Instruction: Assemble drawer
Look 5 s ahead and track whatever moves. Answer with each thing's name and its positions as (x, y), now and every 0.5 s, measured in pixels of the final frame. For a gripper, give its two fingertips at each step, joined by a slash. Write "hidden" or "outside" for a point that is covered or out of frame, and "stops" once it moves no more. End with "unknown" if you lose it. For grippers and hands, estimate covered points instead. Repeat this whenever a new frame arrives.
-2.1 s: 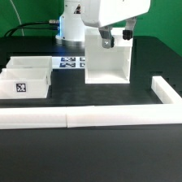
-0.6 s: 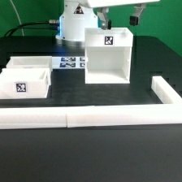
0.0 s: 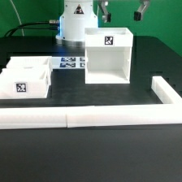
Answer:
white drawer housing: (108, 56) (108, 56) (108, 56) (108, 56) (108, 56) (108, 56) (107, 56) (110, 65) (113, 74) (117, 77) (115, 74)
robot gripper: (109, 22)/(136, 21) (111, 26)/(137, 24) (115, 29)/(136, 28) (120, 32)/(134, 32) (124, 36)/(133, 36) (125, 36)/(131, 36) (127, 36)/(130, 36) (132, 43)/(135, 43) (136, 51)/(140, 49) (141, 53)/(145, 52) (142, 51)/(146, 51)

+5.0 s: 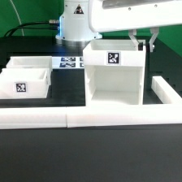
white drawer housing: (115, 74) (122, 72) (128, 71) (137, 69) (138, 70) (146, 76) (148, 79) stops
robot gripper: (142, 51)/(146, 51) (143, 51)/(147, 53) (144, 51)/(148, 52) (143, 51)/(145, 53) (143, 53)/(144, 55) (150, 60)/(152, 62) (153, 62)/(157, 67) (151, 58)/(161, 70) (148, 53)/(163, 63) (140, 43)/(164, 47) (125, 42)/(159, 43)

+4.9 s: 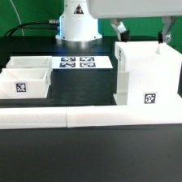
robot gripper: (127, 42)/(160, 43) (116, 44)/(157, 40) (85, 44)/(125, 41) (58, 46)/(95, 42) (43, 52)/(78, 48) (29, 59)/(63, 56) (28, 63)/(62, 60) (30, 71)/(61, 69) (30, 82)/(61, 80) (31, 86)/(62, 85) (41, 86)/(52, 86)

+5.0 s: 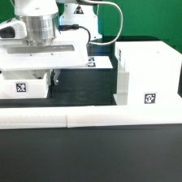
white drawer with knob: (24, 83) (24, 83) (26, 83) (31, 82) (36, 80) (41, 82) (47, 84) (56, 87) (66, 89) (71, 89) (76, 89)
robot gripper: (41, 86)/(52, 86) (45, 86)/(49, 86) (48, 85)/(51, 85) (52, 82)/(56, 82) (57, 79)/(61, 78) (58, 80)/(62, 79) (59, 81)/(61, 80) (60, 84)/(61, 82) (62, 87)/(62, 85) (67, 88)/(67, 86) (71, 88)/(71, 86)

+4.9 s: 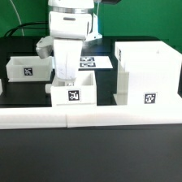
white drawer with knob: (74, 89) (83, 90) (88, 91) (95, 92) (97, 93) (99, 94) (103, 95) (102, 95) (103, 95) (102, 95) (101, 95)
robot gripper: (69, 88)/(70, 86) (77, 89)/(77, 87) (80, 89)/(79, 87) (86, 91)/(86, 89) (88, 92)/(88, 90) (91, 93)/(91, 91) (95, 94)/(94, 92) stops

